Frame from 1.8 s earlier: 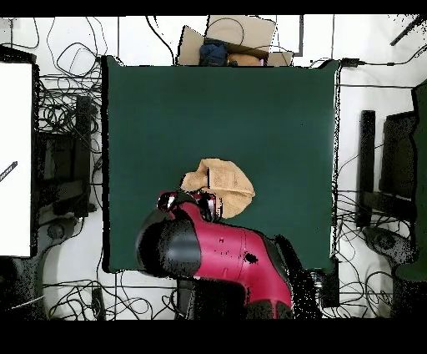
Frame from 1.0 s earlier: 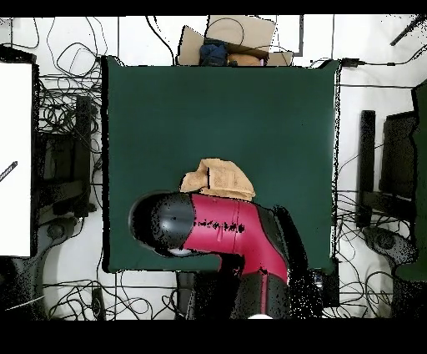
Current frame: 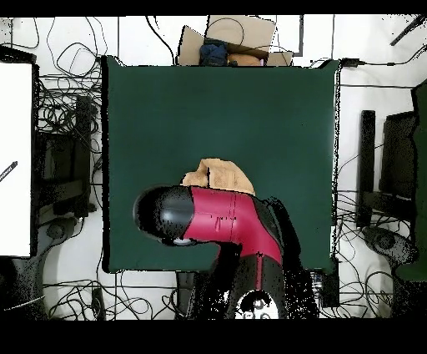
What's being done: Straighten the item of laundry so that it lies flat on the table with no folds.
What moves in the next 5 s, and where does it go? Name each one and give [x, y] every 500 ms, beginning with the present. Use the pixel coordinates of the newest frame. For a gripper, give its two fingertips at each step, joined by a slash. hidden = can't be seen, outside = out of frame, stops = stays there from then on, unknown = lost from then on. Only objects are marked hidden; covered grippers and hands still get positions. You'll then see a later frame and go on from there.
gripper: [188, 213]/[204, 213] [192, 195]/[207, 194] [198, 201]/[212, 201] [204, 212]/[217, 212] [206, 215]/[219, 215] [212, 214]/[224, 214] [208, 216]/[221, 216] [198, 209]/[210, 208] [197, 202]/[209, 200] [203, 199]/[214, 197] [203, 197]/[215, 196]

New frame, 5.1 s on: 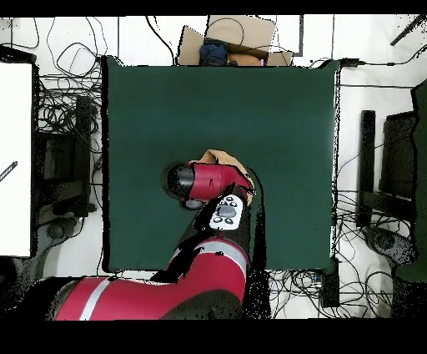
gripper: [203, 197]/[215, 195] [204, 191]/[217, 189] [206, 186]/[219, 185] [206, 184]/[219, 183] [206, 187]/[219, 186] [208, 185]/[220, 184] [210, 175]/[223, 174] [210, 172]/[222, 171] [209, 172]/[222, 171] [210, 164]/[222, 163] [215, 153]/[228, 151]

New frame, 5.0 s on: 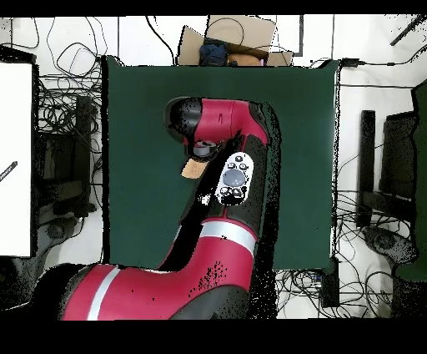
gripper: [215, 152]/[228, 150] [216, 147]/[229, 146] [215, 144]/[229, 143] [216, 143]/[229, 142] [221, 141]/[234, 140] [224, 139]/[237, 137] [223, 139]/[237, 137] [223, 142]/[236, 140] [223, 142]/[236, 141] [224, 142]/[236, 141] [224, 147]/[237, 146]

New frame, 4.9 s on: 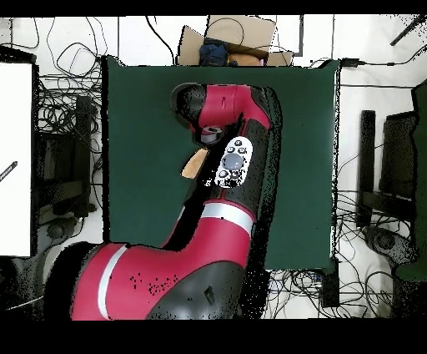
gripper: [224, 146]/[237, 145] [225, 153]/[238, 151] [226, 153]/[239, 152] [226, 156]/[239, 155] [226, 157]/[239, 156] [226, 157]/[239, 156] [227, 156]/[240, 155] [227, 156]/[240, 155] stops

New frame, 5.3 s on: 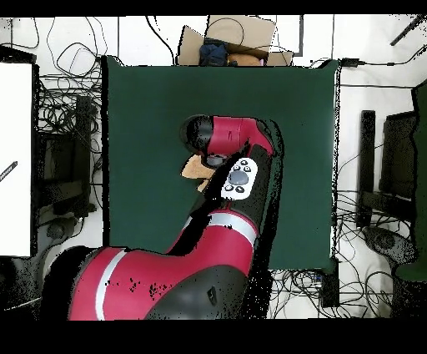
gripper: [228, 159]/[241, 158] [235, 165]/[247, 164] [239, 167]/[251, 165] [239, 166]/[251, 165] [240, 166]/[252, 164] [241, 165]/[253, 164] [241, 167]/[253, 166] [242, 170]/[254, 169] [250, 172]/[250, 172] stops

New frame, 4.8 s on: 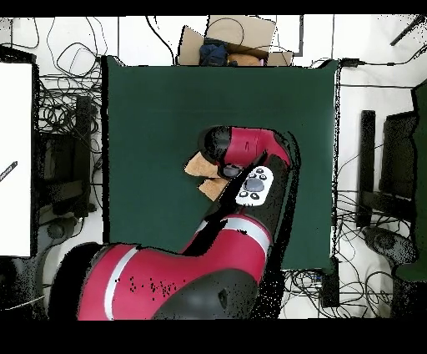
tan towel: [226, 177] [227, 176] [227, 176] [228, 176] [228, 176] [229, 174] [230, 173] [230, 172] [234, 166] [236, 153] [236, 142]
gripper: [251, 172]/[251, 172] [255, 170]/[255, 170] [255, 172]/[255, 172] [252, 172]/[252, 172] [251, 168]/[251, 168] [251, 161]/[251, 161] [250, 158]/[250, 158] [252, 157]/[252, 157] [256, 150]/[256, 150] [257, 125]/[257, 125] [248, 104]/[248, 104]

